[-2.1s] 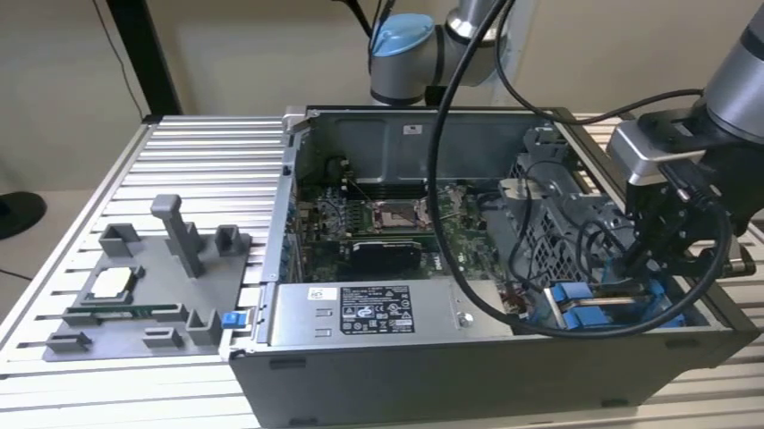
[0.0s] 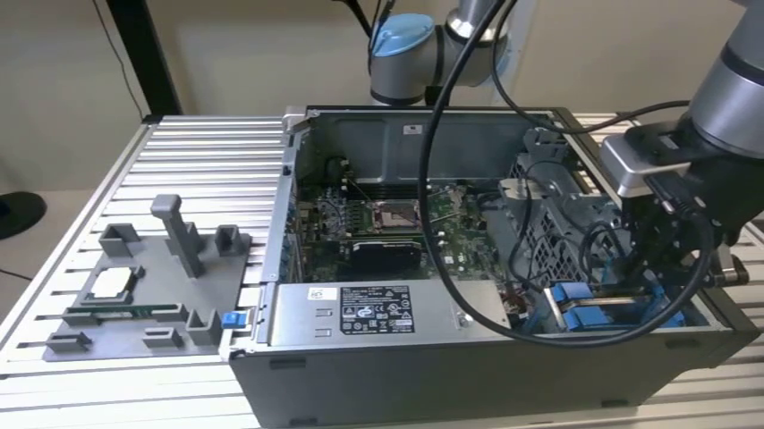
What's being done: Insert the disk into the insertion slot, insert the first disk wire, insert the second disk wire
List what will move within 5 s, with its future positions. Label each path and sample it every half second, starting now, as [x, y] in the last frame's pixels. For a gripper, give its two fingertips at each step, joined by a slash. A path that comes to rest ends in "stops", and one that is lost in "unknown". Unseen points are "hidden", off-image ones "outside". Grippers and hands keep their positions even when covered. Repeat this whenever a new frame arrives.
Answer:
gripper: [631, 276]/[631, 276] [630, 277]/[630, 277] [628, 281]/[628, 281] [626, 282]/[626, 282] [615, 236]/[660, 308] [625, 222]/[673, 294] [630, 213]/[680, 287] [632, 214]/[682, 287] [638, 214]/[689, 286] [646, 213]/[698, 286] [653, 213]/[706, 285]

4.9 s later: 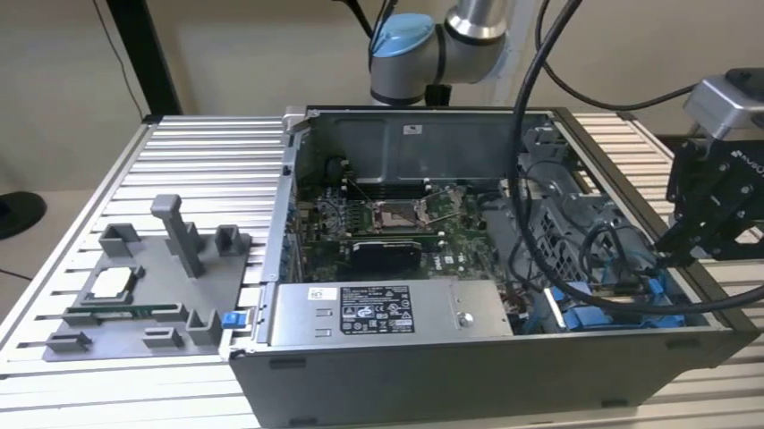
gripper: [653, 213]/[706, 285] [654, 213]/[707, 285] [670, 255]/[670, 255] [656, 214]/[709, 286] [653, 214]/[705, 286] [652, 213]/[701, 286] [653, 214]/[701, 288] [650, 205]/[694, 281] [655, 210]/[698, 288] [656, 213]/[699, 292] [666, 258]/[666, 258]

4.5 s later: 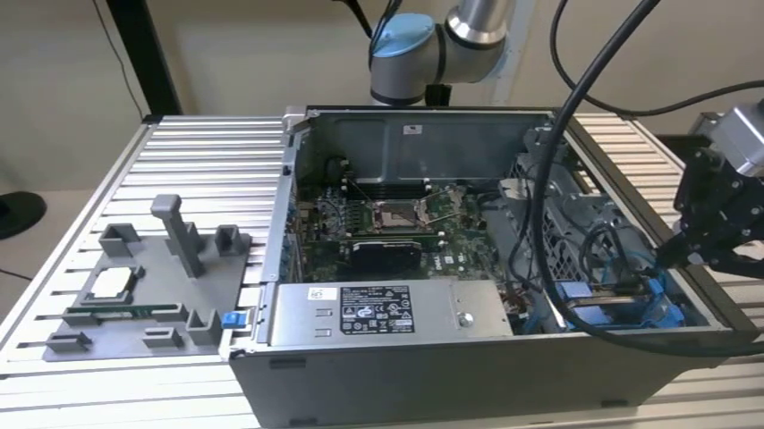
gripper: [656, 213]/[699, 292] [666, 258]/[666, 258] [666, 258]/[666, 258] [656, 216]/[699, 295] [653, 219]/[696, 297] [653, 219]/[695, 298] [663, 262]/[663, 262] [662, 258]/[662, 258] [657, 252]/[657, 252] [652, 248]/[652, 248] [642, 247]/[642, 247]

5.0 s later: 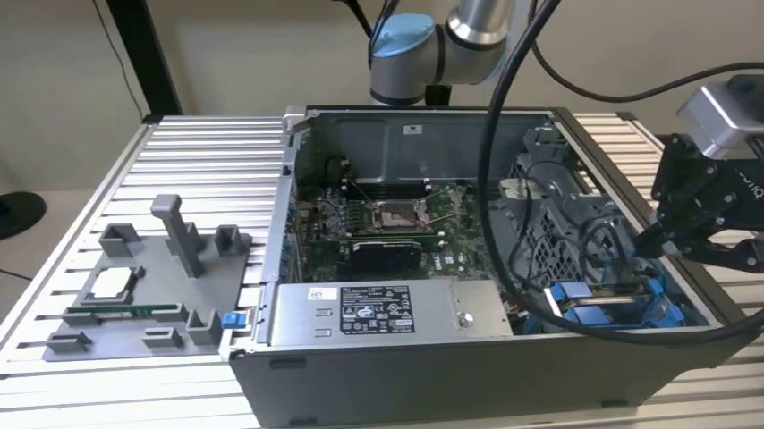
black disk cable with connector: [605, 237] [599, 236] [594, 235] [592, 235] [592, 235] [592, 236] [592, 238] [592, 241] [592, 244] [592, 247] [591, 250]
gripper: [642, 247]/[642, 247] [631, 247]/[631, 247] [620, 248]/[620, 248] [618, 248]/[618, 248] [618, 248]/[618, 248] [618, 249]/[618, 249] [617, 253]/[617, 253] [616, 258]/[616, 258] [616, 264]/[616, 264] [615, 270]/[615, 270] [616, 276]/[616, 276]

